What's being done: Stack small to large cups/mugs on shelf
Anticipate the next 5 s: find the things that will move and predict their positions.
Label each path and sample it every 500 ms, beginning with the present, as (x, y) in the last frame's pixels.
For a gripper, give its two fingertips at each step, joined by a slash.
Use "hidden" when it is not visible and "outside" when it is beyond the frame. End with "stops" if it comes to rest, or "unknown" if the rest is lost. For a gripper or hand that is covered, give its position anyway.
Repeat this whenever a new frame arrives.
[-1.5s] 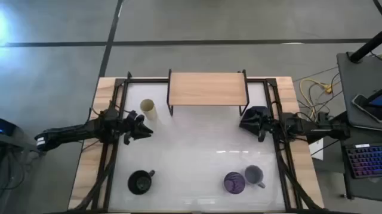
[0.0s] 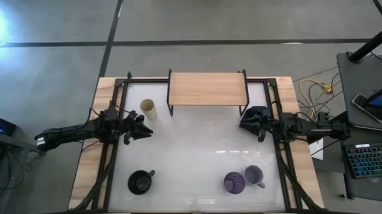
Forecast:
robot's left gripper: (154, 134)/(153, 137) (154, 134)/(153, 137) (155, 122)/(154, 123) (145, 100)/(144, 102) (147, 123)/(147, 127) (133, 150)/(132, 156) (132, 166)/(134, 174) (124, 173)/(130, 177) (127, 176)/(133, 179) (132, 177)/(136, 179) (140, 165)/(141, 165)
robot's right gripper: (240, 124)/(240, 121) (244, 113)/(244, 111) (246, 111)/(245, 109) (247, 110)/(247, 108) (253, 109)/(252, 107) (249, 112)/(248, 110) (247, 112)/(247, 110) stops

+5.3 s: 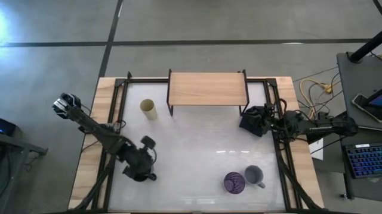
black mug: (141, 171) (141, 171) (142, 169) (144, 167) (146, 165) (147, 164) (150, 163) (151, 162) stops
robot's left gripper: (149, 162)/(149, 162) (152, 164)/(151, 165) (154, 158)/(152, 160) (139, 149)/(142, 154) (134, 162)/(139, 164) (138, 160)/(138, 161) (145, 154)/(145, 154) (146, 151)/(147, 154) (137, 155)/(143, 157) (141, 161)/(147, 162) (144, 161)/(145, 161)

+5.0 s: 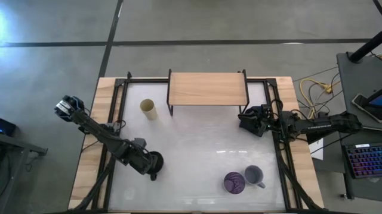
black mug: (153, 163) (162, 132) (174, 99) (181, 85) (181, 83) (180, 84) stops
robot's left gripper: (144, 161)/(145, 161) (150, 134)/(150, 134) (165, 91)/(165, 91) (176, 81)/(176, 81) (171, 78)/(171, 79) (171, 81)/(172, 81) (170, 80)/(172, 81) (163, 76)/(165, 77) (139, 68)/(141, 69) (150, 82)/(152, 84) (162, 87)/(163, 90)
robot's right gripper: (238, 117)/(237, 116) (238, 117)/(237, 116) (238, 116)/(237, 116) (238, 116)/(237, 116) (238, 117)/(237, 116) (238, 117)/(237, 116) (238, 117)/(237, 116) (238, 117)/(237, 116) (247, 105)/(246, 104) (238, 109)/(237, 107) (233, 107)/(232, 105)

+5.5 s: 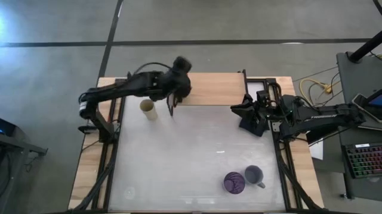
robot's left gripper: (182, 67)/(180, 69) (164, 63)/(164, 67) (178, 74)/(179, 77) (170, 87)/(171, 90) (175, 119)/(174, 122) (174, 145)/(173, 148) (180, 142)/(178, 145) (180, 141)/(178, 145) (176, 137)/(175, 140) (172, 134)/(171, 137) (173, 135)/(172, 138)
robot's right gripper: (232, 109)/(231, 107) (229, 110)/(228, 108) (228, 109)/(228, 108) (228, 114)/(227, 112) (228, 111)/(227, 109) (234, 131)/(232, 129) (227, 126)/(226, 124) (217, 127)/(216, 124) (243, 140)/(244, 138) (267, 164)/(270, 163) (263, 173)/(266, 172)

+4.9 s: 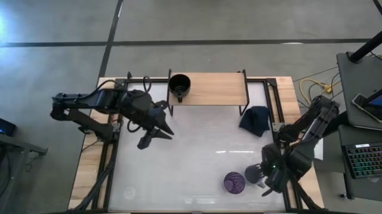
gray mug: (254, 176) (253, 174) (252, 172) (249, 151) (235, 114) (217, 91) (205, 89) (204, 88) (200, 87) stops
robot's left gripper: (173, 135)/(172, 138) (173, 132)/(171, 135) (172, 128)/(171, 130) (163, 120)/(163, 122) (158, 120)/(158, 123) (154, 116)/(154, 119) stops
robot's right gripper: (265, 171)/(268, 170) (259, 174)/(261, 174) (258, 173)/(259, 172) (260, 150)/(260, 150) (244, 108)/(244, 108) (222, 86)/(222, 86) (210, 85)/(211, 85) (211, 83)/(211, 83) (206, 83)/(209, 82) (207, 85)/(211, 84) (210, 91)/(210, 91)

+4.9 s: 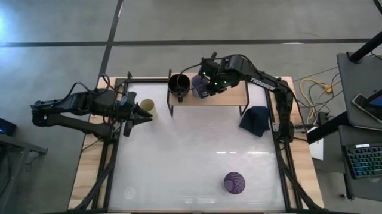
robot's left gripper: (153, 117)/(153, 119) (153, 117)/(153, 119) (153, 117)/(153, 119) (153, 117)/(153, 119) (158, 113)/(158, 116) (182, 93)/(182, 95) (189, 91)/(190, 93) (188, 83)/(188, 85) (188, 83)/(189, 84) stops
robot's right gripper: (209, 92)/(211, 91) (210, 95)/(210, 95) (205, 95)/(205, 95) (203, 98)/(203, 98) (212, 86)/(212, 86) (213, 88)/(213, 88) (213, 91)/(213, 91) (216, 85)/(216, 85) stops

